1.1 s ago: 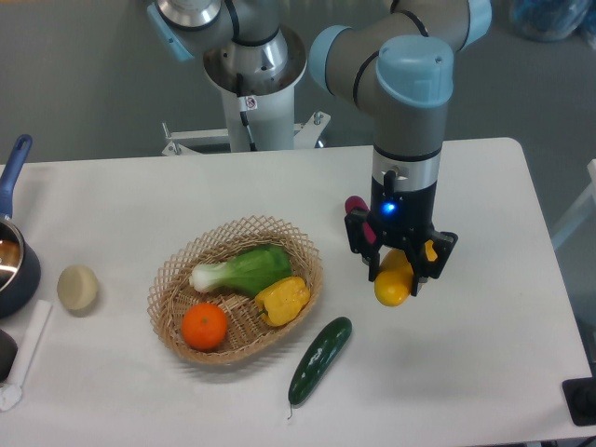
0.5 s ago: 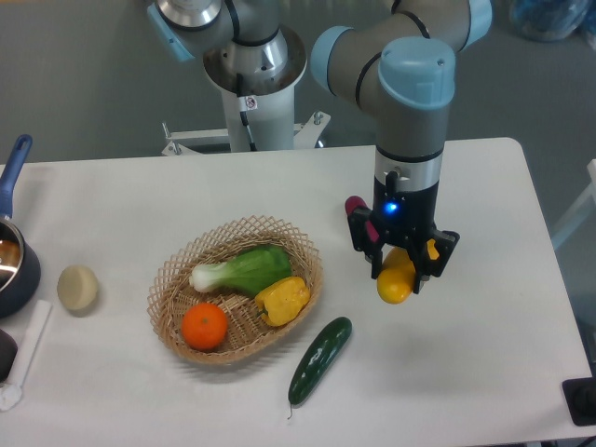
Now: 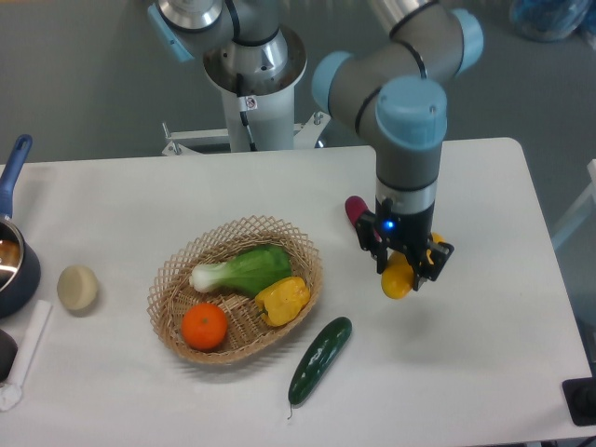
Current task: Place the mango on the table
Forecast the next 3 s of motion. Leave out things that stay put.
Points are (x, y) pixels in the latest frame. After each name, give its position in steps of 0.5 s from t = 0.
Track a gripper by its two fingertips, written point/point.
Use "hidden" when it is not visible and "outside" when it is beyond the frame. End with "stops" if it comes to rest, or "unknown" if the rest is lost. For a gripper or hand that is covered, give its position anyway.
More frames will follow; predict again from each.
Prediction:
yellow mango: (409, 264) (417, 282) (420, 291) (419, 300) (420, 306) stops
gripper: (414, 281)/(386, 268) (426, 301)/(398, 292) (429, 307)/(401, 300) (429, 311)/(391, 301) (458, 322)/(403, 310) (519, 260)/(453, 249) (536, 189)/(477, 169)

